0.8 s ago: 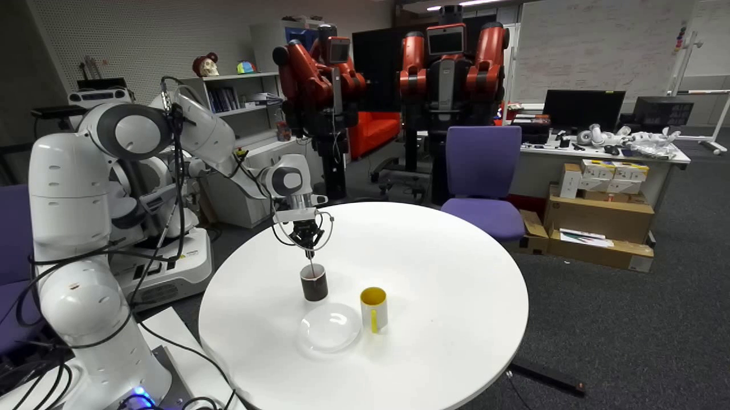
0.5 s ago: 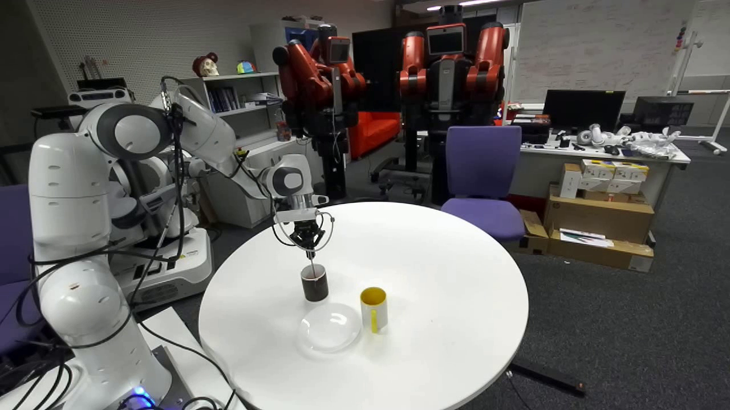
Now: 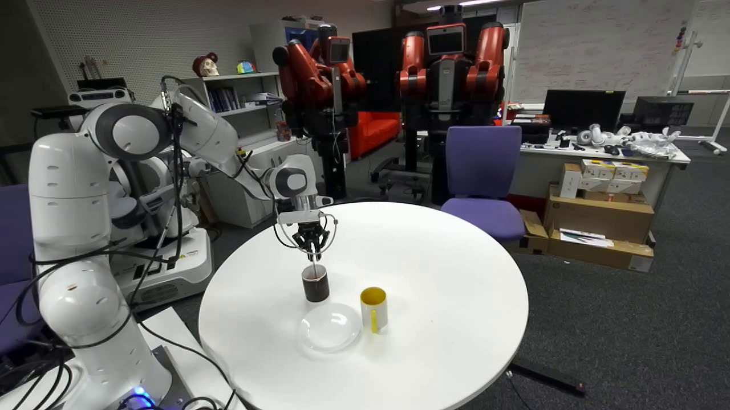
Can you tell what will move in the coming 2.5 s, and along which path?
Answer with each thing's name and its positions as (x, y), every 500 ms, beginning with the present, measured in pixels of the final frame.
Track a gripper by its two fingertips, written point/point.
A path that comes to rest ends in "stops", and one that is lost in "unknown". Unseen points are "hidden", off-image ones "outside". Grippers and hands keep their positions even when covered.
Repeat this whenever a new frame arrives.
gripper: (319, 260)/(313, 261) (334, 252)/(315, 254) (344, 234)/(321, 238) (339, 222)/(317, 226) (324, 215)/(301, 215) (323, 216)/(301, 216)

